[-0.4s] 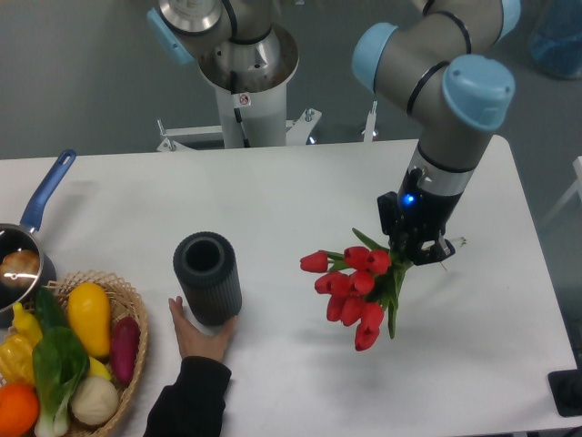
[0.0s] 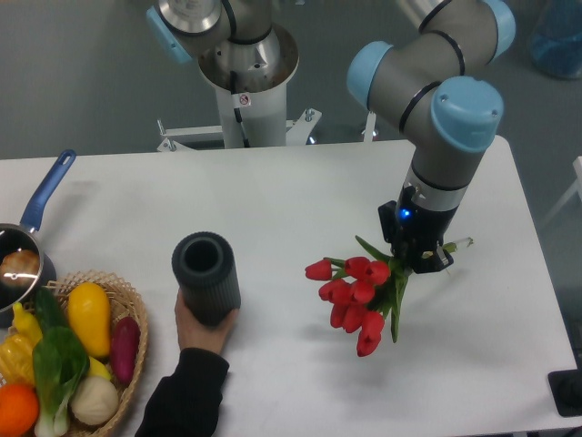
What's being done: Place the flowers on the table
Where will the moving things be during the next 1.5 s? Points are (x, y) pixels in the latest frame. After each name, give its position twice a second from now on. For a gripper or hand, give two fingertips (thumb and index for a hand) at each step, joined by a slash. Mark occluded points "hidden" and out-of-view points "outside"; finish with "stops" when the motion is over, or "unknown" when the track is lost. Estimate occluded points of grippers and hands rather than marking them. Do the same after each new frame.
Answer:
red tulip bouquet: (370, 288) (356, 286) (347, 284) (338, 281)
dark ribbed cylindrical vase: (206, 278) (188, 336) stops
black robot gripper: (406, 262)/(416, 272) (388, 266)/(399, 278) (384, 257)/(410, 285) (379, 248)/(421, 291)
human hand: (236, 310)/(181, 290) (221, 369)/(162, 351) outside outside

